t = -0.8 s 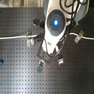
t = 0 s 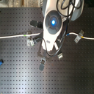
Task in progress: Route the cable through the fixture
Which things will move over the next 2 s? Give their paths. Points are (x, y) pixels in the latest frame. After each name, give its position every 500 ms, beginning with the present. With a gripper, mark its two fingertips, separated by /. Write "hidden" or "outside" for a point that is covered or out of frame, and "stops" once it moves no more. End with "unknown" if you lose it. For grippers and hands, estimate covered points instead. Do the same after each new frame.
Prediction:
robot's right gripper: (51, 34)/(51, 33) (49, 34)/(50, 33) (49, 34)/(49, 33) (49, 34)/(49, 33) (47, 34)/(47, 33)

